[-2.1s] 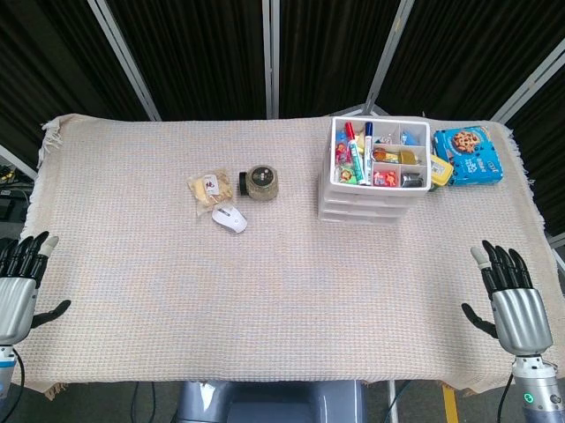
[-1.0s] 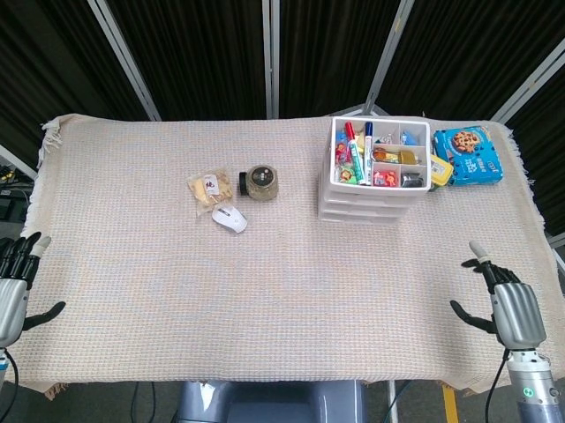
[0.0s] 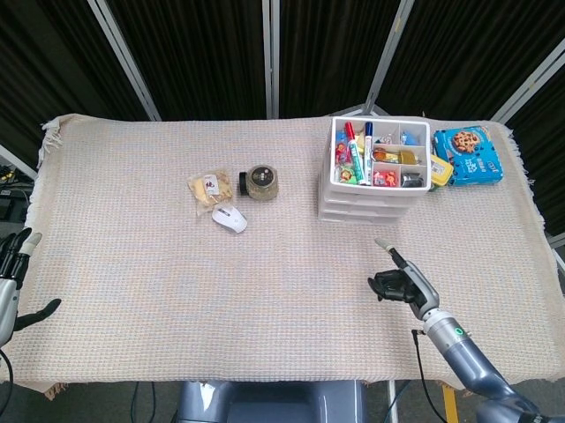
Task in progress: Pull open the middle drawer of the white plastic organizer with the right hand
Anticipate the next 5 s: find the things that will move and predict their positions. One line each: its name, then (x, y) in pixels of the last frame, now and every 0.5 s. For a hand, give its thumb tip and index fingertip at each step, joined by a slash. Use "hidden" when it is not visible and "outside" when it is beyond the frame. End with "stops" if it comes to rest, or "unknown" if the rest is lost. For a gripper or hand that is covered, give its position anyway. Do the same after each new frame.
translucent middle drawer: (365, 203) (365, 203) (365, 203) (364, 203) (364, 203) (364, 203) (361, 205) (360, 213) stops
right robot hand: (369, 279)/(376, 240) (356, 260)/(364, 228) (349, 247)/(359, 219) (349, 235)/(359, 212) (348, 231)/(357, 212) (347, 228)/(356, 212) (344, 233)/(350, 217) (345, 244)/(348, 228) (344, 261)/(342, 238) (353, 267)/(357, 228) (376, 262)/(381, 216)

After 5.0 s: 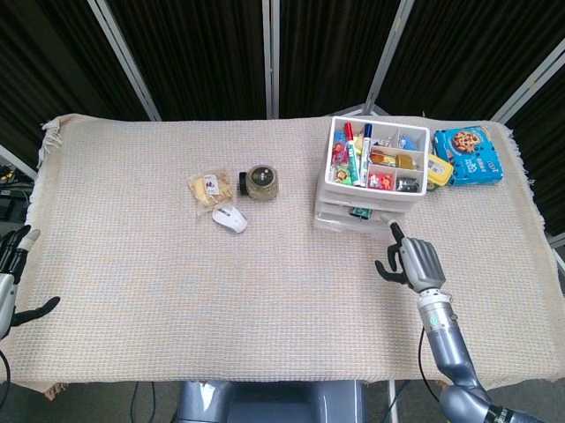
translucent middle drawer: (360, 217) (360, 217) (360, 217) (358, 223) (360, 230) (360, 233) stops
small green box: (360, 211) (360, 211) (360, 211) (359, 219) (360, 229) (360, 234) stops
left robot hand: (59, 298)/(39, 231) (60, 299)/(40, 231) (61, 299)/(42, 231) (62, 299)/(44, 231) (62, 299)/(44, 231) (61, 298)/(42, 231) (59, 298)/(38, 230) (53, 298)/(30, 230) (52, 297)/(27, 229) (53, 295)/(30, 227) (55, 294)/(33, 227)
right robot hand: (376, 262)/(381, 216) (380, 260)/(388, 222) (379, 253)/(384, 226) (378, 257)/(381, 234) (381, 265)/(384, 243) (377, 274)/(381, 242) (370, 283)/(375, 234) (366, 267)/(370, 225) (361, 252)/(364, 219) (355, 247)/(358, 217) (354, 248)/(357, 221)

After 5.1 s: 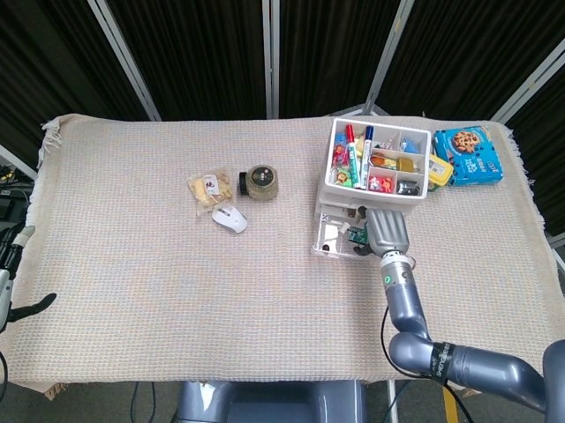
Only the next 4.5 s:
small green box: (358, 236) (358, 235) (357, 234) (360, 229) (388, 232) (431, 260) (438, 278) (435, 291) (430, 294) (430, 294)
left robot hand: (56, 294)/(34, 226) (57, 294)/(36, 226) (58, 295)/(38, 227) (59, 296)/(39, 228) (60, 298)/(40, 230) (63, 302)/(45, 234) (63, 303)/(45, 234) stops
right robot hand: (354, 249)/(357, 221) (353, 247)/(354, 222) (352, 244)/(354, 223) (355, 241)/(358, 218) (382, 245)/(386, 220) (425, 273)/(429, 249) (434, 290)/(437, 268) (434, 302)/(436, 276) (440, 304)/(449, 255) (462, 287)/(485, 231)

